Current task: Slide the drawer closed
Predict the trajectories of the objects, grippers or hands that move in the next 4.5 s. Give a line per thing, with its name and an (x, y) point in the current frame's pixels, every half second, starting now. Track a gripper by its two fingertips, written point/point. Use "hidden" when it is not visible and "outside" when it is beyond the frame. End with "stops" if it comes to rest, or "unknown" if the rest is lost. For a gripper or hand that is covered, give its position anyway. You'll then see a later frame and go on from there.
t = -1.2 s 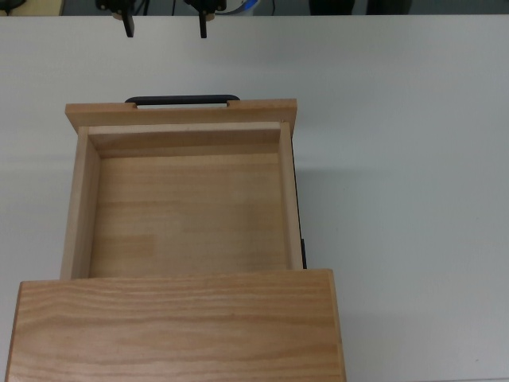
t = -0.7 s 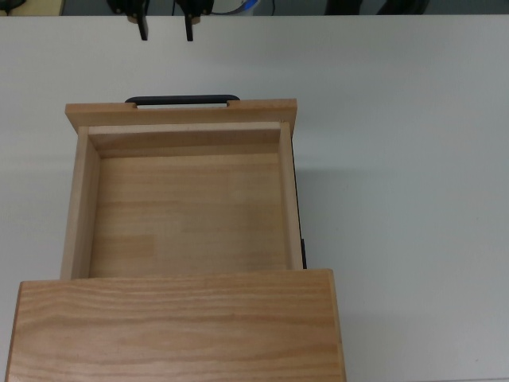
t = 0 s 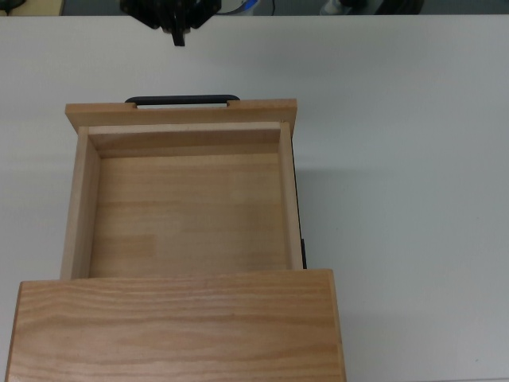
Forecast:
wooden drawer with black handle: (184, 197) (184, 197) (184, 200) (183, 231) (181, 299) (181, 356) (181, 363) stops
gripper: (181, 43)/(182, 43) (183, 71)/(184, 71) (182, 99)/(182, 99) (180, 122)/(181, 122) (173, 205)/(174, 205) (167, 275)/(168, 275) (173, 286)/(174, 286) (175, 202)/(176, 202) (179, 79)/(180, 79) (160, 59)/(189, 59)

